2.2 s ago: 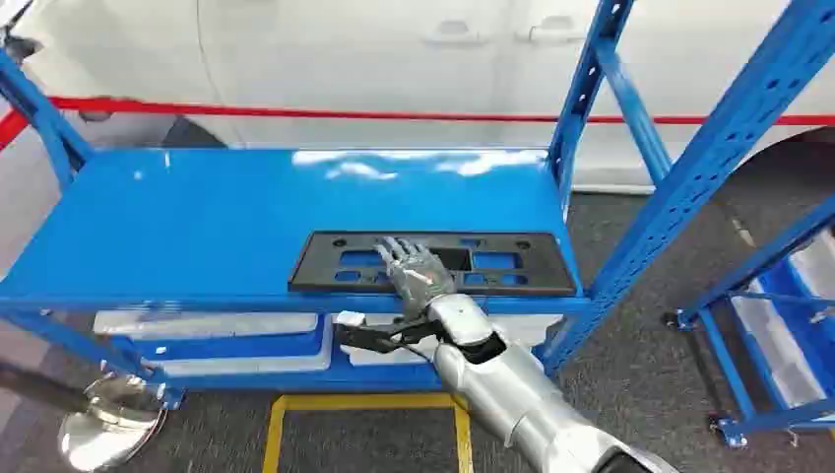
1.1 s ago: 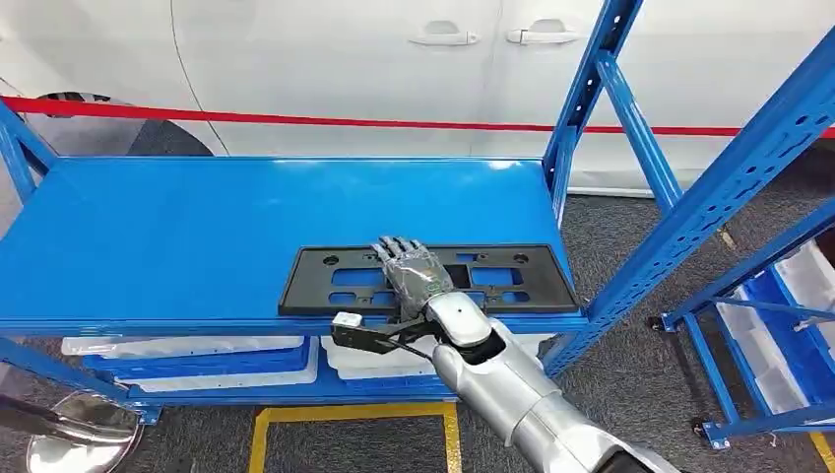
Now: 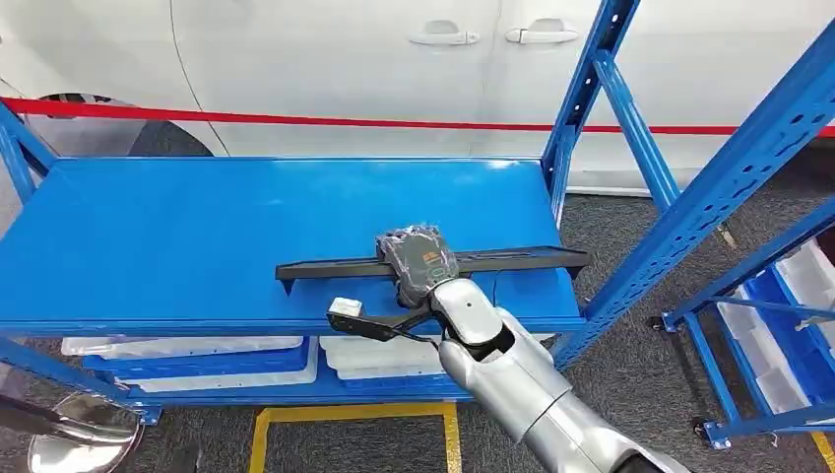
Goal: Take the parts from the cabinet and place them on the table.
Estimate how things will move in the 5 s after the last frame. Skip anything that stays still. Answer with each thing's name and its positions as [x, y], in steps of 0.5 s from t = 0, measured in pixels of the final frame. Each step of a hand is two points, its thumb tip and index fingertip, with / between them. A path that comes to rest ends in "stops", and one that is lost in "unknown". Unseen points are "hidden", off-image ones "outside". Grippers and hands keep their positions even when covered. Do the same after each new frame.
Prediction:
black plastic license plate holder: [431, 265] [425, 268] [419, 271] [415, 281] [415, 299] [417, 319] [421, 326] [425, 333] stops
right robot hand: [397, 272]/[380, 252] [410, 260]/[394, 231] [424, 248]/[409, 209] [434, 245]/[417, 200] [440, 257]/[416, 209] [440, 265]/[415, 216] [443, 269]/[419, 218] [449, 274]/[424, 222] [452, 276]/[428, 224] stops

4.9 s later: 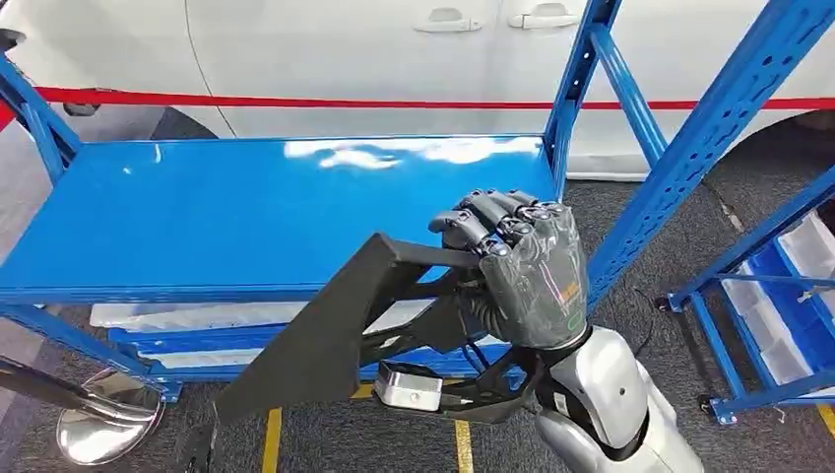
black plastic license plate holder: [429, 328] [432, 331] [434, 333] [436, 333] [439, 330] [440, 329] [441, 328] [439, 330] [440, 328] [444, 319] [447, 315]
right robot hand: [455, 276]/[432, 226] [457, 280]/[433, 233] [459, 283]/[436, 238] [461, 285]/[439, 240] [466, 283]/[445, 238] [467, 285]/[446, 241] [468, 287]/[447, 245] [467, 292]/[446, 251] [470, 290]/[451, 250] [476, 286]/[458, 246] [480, 285]/[461, 247]

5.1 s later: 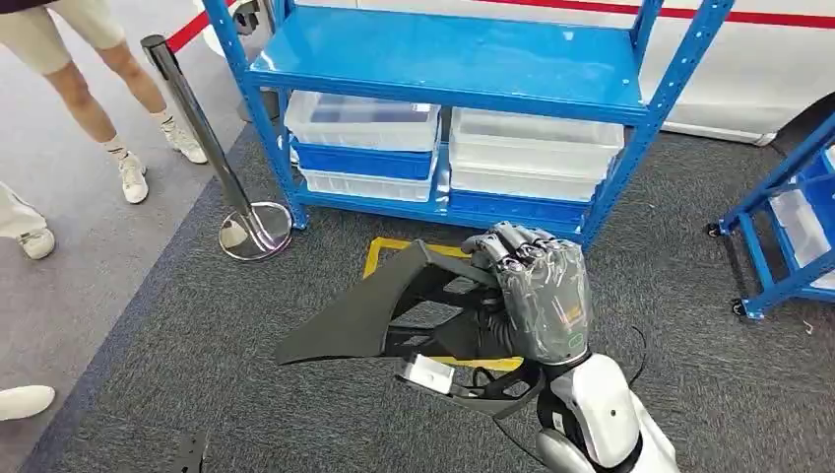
right robot hand: [480, 285]/[462, 247] [480, 286]/[462, 247] [479, 285]/[461, 246] [476, 288]/[458, 250] [474, 292]/[455, 253] [471, 295]/[453, 257] stops

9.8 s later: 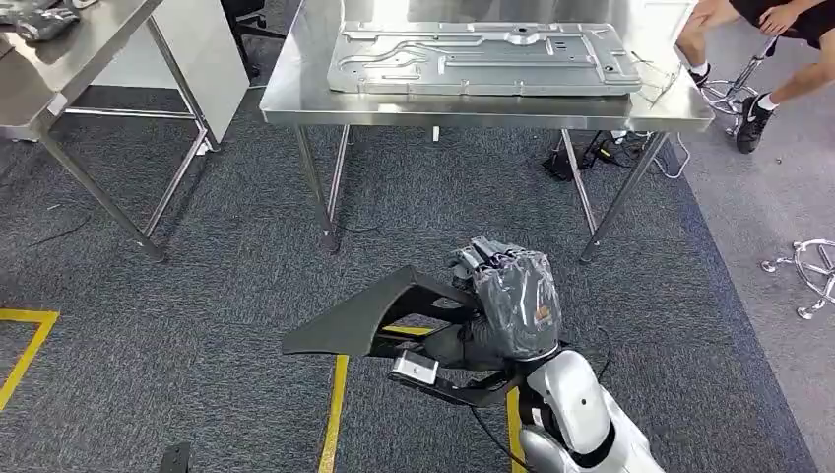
black plastic license plate holder: [440, 323] [441, 323] [443, 324] [446, 323] [449, 331] [451, 338] [457, 332] [463, 334] [470, 336] [482, 315] [502, 260]
right robot hand: [470, 298]/[451, 263] [472, 298]/[454, 261] [474, 298]/[456, 259] [475, 298]/[457, 259] [472, 307]/[454, 270] [474, 312]/[455, 276] [481, 307]/[466, 270] [486, 309]/[470, 271] [490, 311]/[475, 272] [494, 289]/[478, 250] [498, 230]/[478, 192]

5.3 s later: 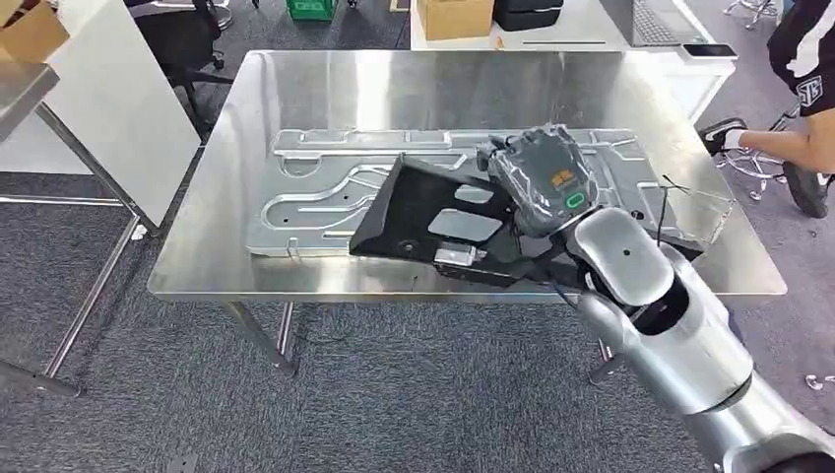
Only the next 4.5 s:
black plastic license plate holder: [514, 227] [512, 224] [509, 237] [500, 257] [493, 258] [495, 256] [498, 259] [500, 266] [502, 273] [503, 277]
right robot hand: [500, 195]/[478, 157] [498, 193]/[478, 157] [491, 207]/[469, 172] [473, 229]/[448, 194] [464, 231]/[437, 197] [461, 227]/[432, 192] [462, 230]/[433, 197] [460, 236]/[431, 203] [458, 241]/[429, 209] [454, 244]/[425, 212]

